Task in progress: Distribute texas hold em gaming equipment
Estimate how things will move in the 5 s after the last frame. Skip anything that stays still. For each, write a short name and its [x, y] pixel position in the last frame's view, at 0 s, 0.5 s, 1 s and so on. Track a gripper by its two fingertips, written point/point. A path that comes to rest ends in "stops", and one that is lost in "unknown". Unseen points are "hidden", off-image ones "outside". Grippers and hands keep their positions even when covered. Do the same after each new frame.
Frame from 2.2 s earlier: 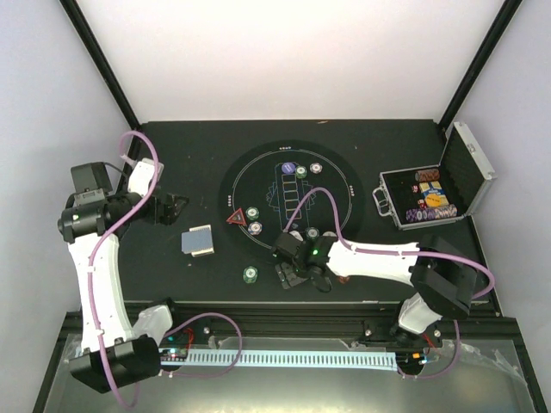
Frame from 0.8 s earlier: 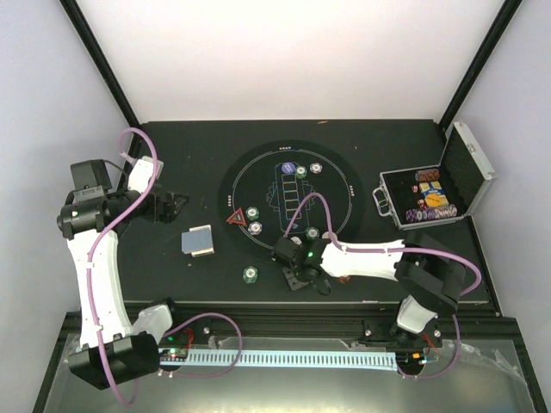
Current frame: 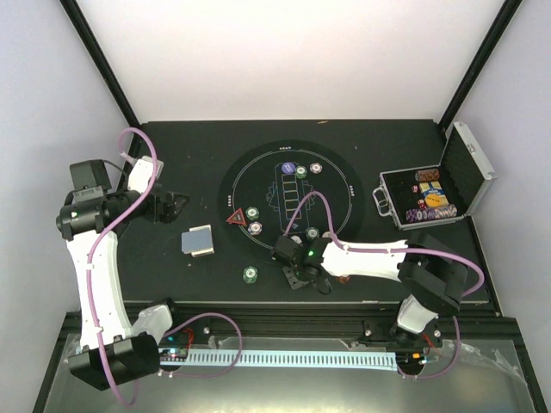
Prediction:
right gripper: [294, 270]/[300, 283] [295, 271]/[301, 284] [308, 234]/[311, 247] [316, 219]/[319, 233] [322, 213]/[325, 226] [325, 216]/[326, 229] [323, 212]/[325, 229] [325, 227]/[327, 246] [341, 260]/[343, 277] [341, 264]/[343, 279] [342, 266]/[344, 280]

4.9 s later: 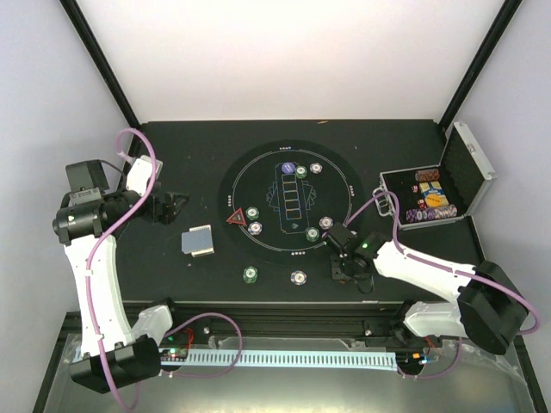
right gripper: [342, 266]/[343, 280] [342, 266]/[344, 280] [342, 262]/[343, 276] [311, 233]/[313, 247] [263, 202]/[267, 215] [245, 194]/[250, 207] [245, 195]/[250, 208] [244, 190]/[249, 206] [278, 192]/[283, 209] [335, 257]/[337, 275] [339, 264]/[341, 281]

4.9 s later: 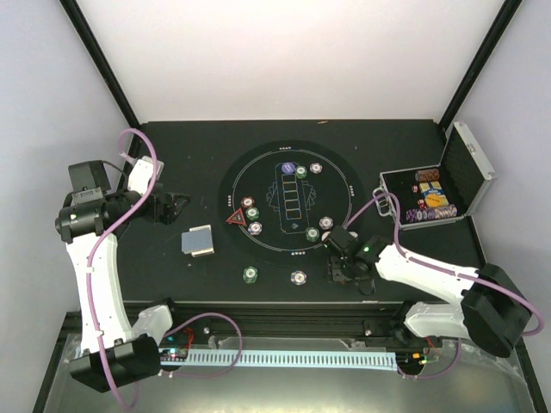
right gripper: [339, 263]/[341, 281] [341, 266]/[343, 281] [342, 268]/[343, 281] [323, 233]/[325, 247] [292, 184]/[293, 198] [280, 175]/[282, 188] [282, 170]/[284, 183] [283, 165]/[285, 179] stops

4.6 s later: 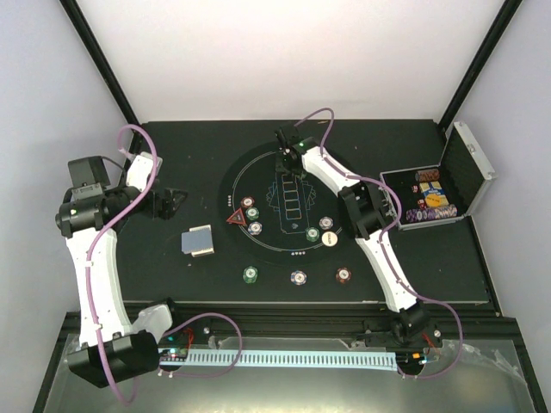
left gripper: [188, 193]/[173, 215] [188, 193]/[173, 215] [188, 193]/[173, 216] [189, 194]/[174, 217] [189, 194]/[174, 217] [189, 195]/[174, 218] [189, 197]/[174, 219] [189, 197]/[174, 219] [189, 198]/[174, 220] [189, 204]/[173, 225] [190, 211]/[172, 229]
right gripper: [285, 160]/[287, 174] [284, 163]/[286, 177] [284, 165]/[286, 179] [283, 164]/[285, 180] [283, 161]/[285, 178] [312, 237]/[315, 255] [336, 265]/[337, 282] [340, 268]/[342, 282] [342, 265]/[344, 279] [343, 240]/[345, 253] [344, 214]/[346, 228]

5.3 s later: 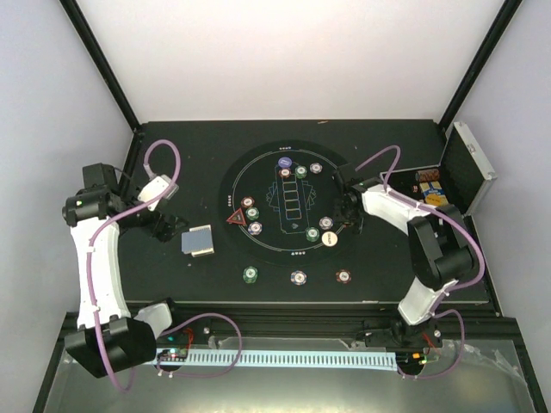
left gripper: [188, 224]/[168, 240] [182, 231]/[173, 249] [184, 234]/[182, 255] [188, 226]/[186, 253] [190, 225]/[189, 252] stops
right gripper: [343, 214]/[345, 228] [339, 201]/[339, 218] [325, 197]/[324, 218] [320, 202]/[320, 227] [314, 209]/[314, 233] [312, 212]/[312, 236] [311, 212]/[311, 236] [310, 212]/[310, 236] stops

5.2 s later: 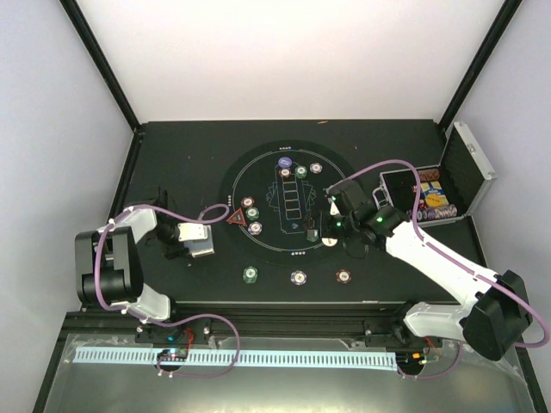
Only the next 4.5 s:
deck of blue-backed cards: [197, 240] [197, 240] [198, 236] [208, 232] [215, 235] [217, 235] [219, 236] stops
left gripper: [191, 228]/[193, 254] [191, 228]/[193, 254] [191, 224]/[193, 249] [200, 220]/[200, 246] [208, 222]/[207, 249] [209, 222]/[207, 249] [214, 223]/[210, 249] [220, 224]/[215, 249] stops
right gripper: [307, 214]/[307, 240] [305, 214]/[306, 240] [296, 215]/[296, 239] [261, 220]/[260, 238] [230, 227]/[226, 244] [224, 229]/[222, 244] [224, 232]/[223, 244] [224, 233]/[223, 244] [224, 234]/[223, 244] [222, 238]/[222, 244]

